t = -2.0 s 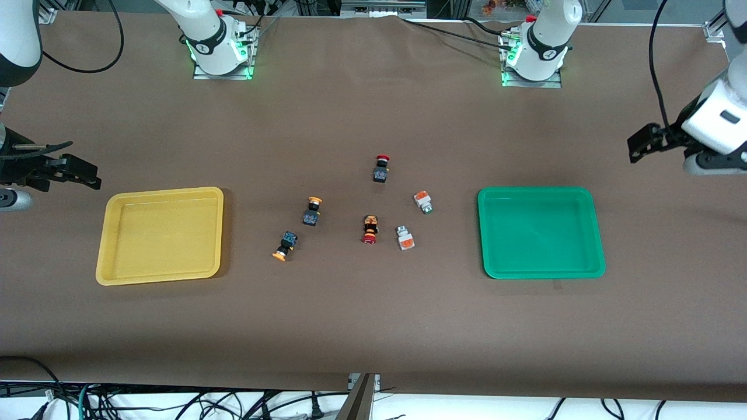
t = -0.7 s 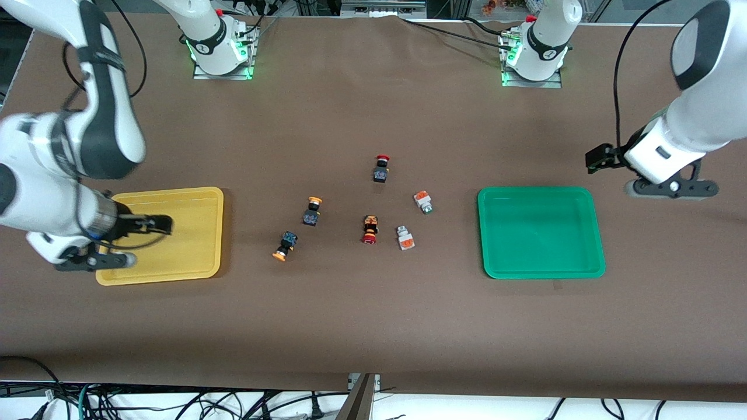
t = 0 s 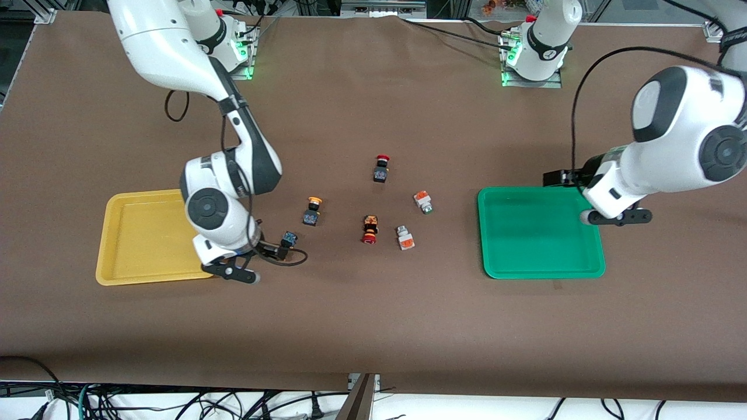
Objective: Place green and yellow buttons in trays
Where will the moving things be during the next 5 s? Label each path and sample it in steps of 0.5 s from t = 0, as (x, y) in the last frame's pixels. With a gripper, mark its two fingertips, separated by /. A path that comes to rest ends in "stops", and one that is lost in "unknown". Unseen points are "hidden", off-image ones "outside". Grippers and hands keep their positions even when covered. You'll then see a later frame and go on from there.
yellow-capped black button: (285, 245) (285, 245) (288, 248) (278, 247) (266, 245) (264, 245) (264, 245) (262, 245) (237, 249) (169, 247) (146, 244)
green button with white and orange body: (423, 202) (423, 202) (423, 202) hidden hidden (423, 202) hidden (545, 217) hidden (545, 222) (545, 222)
robot's left gripper: (543, 182)/(579, 181) (455, 193)/(485, 182) (415, 194)/(441, 180) (412, 210)/(437, 197) (411, 211)/(430, 202) (413, 203)/(415, 203) (489, 215)/(491, 215) (538, 218)/(544, 218) (494, 222)/(524, 224) (425, 239)/(454, 236) (399, 247)/(426, 238)
robot's right gripper: (244, 249)/(276, 258) (266, 248)/(295, 259) (279, 246)/(299, 255) (274, 251)/(281, 254) (221, 255)/(223, 255) (244, 242)/(266, 253) (257, 234)/(278, 256) (260, 235)/(277, 253) (236, 246)/(248, 253) (165, 243)/(180, 245) (137, 240)/(160, 240)

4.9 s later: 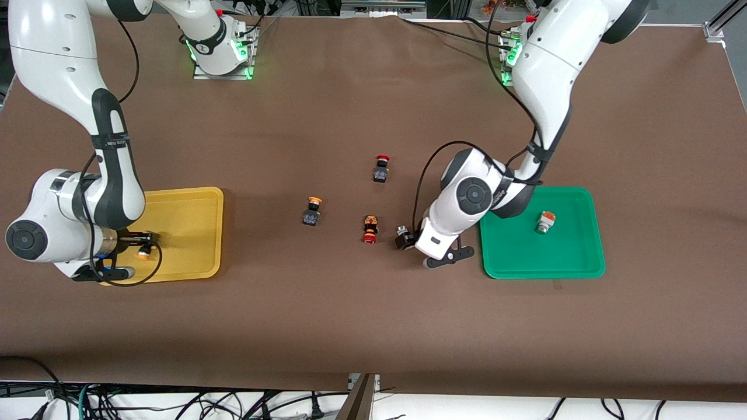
yellow-capped black button: (312, 211) (312, 211) (312, 211) (312, 211) (312, 211) (252, 222) (225, 228) (203, 233) (183, 237) stops
green button with white and orange body: (405, 238) hidden hidden (480, 224) (514, 225) stops
robot's left gripper: (401, 246)/(429, 237) (391, 246)/(416, 238) (409, 243)/(410, 243) (473, 230)/(473, 230) (510, 228)/(529, 226) (533, 208)/(571, 208) (565, 175)/(609, 175) (606, 147)/(651, 146) stops
robot's right gripper: (135, 239)/(154, 239) (192, 242)/(224, 244) (275, 231)/(306, 238) (290, 220)/(319, 228) (303, 218)/(317, 222) (251, 231)/(265, 233) (170, 238)/(185, 236) (168, 249)/(201, 245) (126, 231)/(165, 226) (45, 175)/(96, 168) (47, 156)/(95, 152)

